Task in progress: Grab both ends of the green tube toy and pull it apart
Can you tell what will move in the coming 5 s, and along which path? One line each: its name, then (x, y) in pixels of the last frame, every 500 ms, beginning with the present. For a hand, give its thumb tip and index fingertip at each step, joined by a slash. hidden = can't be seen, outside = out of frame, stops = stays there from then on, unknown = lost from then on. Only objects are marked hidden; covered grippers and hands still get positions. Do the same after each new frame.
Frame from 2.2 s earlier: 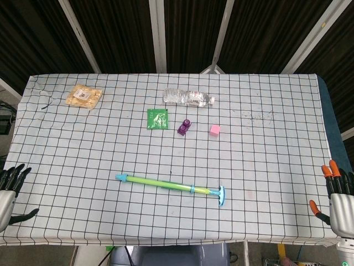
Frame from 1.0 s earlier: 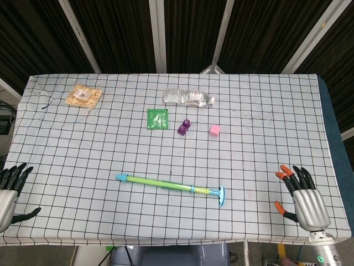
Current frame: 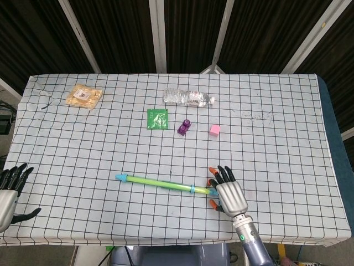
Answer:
left hand: (40, 209)/(33, 168) (41, 208)/(34, 168) (41, 208)/(34, 168) (41, 208)/(34, 168) (45, 207)/(38, 167) (60, 195)/(58, 158) (91, 180)/(93, 156) (110, 183)/(112, 164) (122, 187)/(125, 170) (129, 189)/(131, 174) (133, 187)/(133, 176)
right hand: (211, 201)/(208, 185) (210, 197)/(207, 183) (211, 197)/(210, 186) (212, 196)/(211, 187) (213, 195)/(213, 187) (213, 193)/(212, 186) (211, 192)/(211, 185) (212, 192)/(211, 185) (213, 193)/(213, 186) stops

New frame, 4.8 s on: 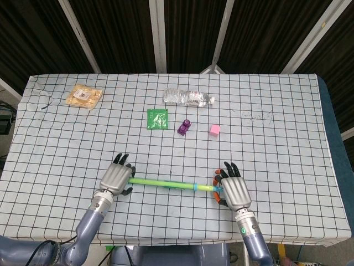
green and blue tube toy: (174, 185) (175, 185) (172, 183) (168, 180) (165, 177) (167, 173) (170, 171) (170, 171) (173, 174) stops
left hand: (132, 189)/(133, 176) (134, 185)/(134, 176) (127, 183)/(127, 173) (114, 181)/(114, 172) (100, 180)/(100, 170) (94, 177)/(93, 168) (92, 177)/(91, 167) (92, 177)/(91, 167) (93, 182)/(95, 161) (92, 185)/(96, 156) (79, 193)/(79, 157)
right hand: (215, 192)/(215, 186) (216, 192)/(216, 186) (217, 190)/(217, 183) (222, 187)/(221, 180) (231, 182)/(231, 176) (243, 177)/(243, 171) (251, 176)/(251, 169) (252, 176)/(252, 170) (255, 177)/(255, 164) (262, 178)/(263, 155) (273, 188)/(277, 154)

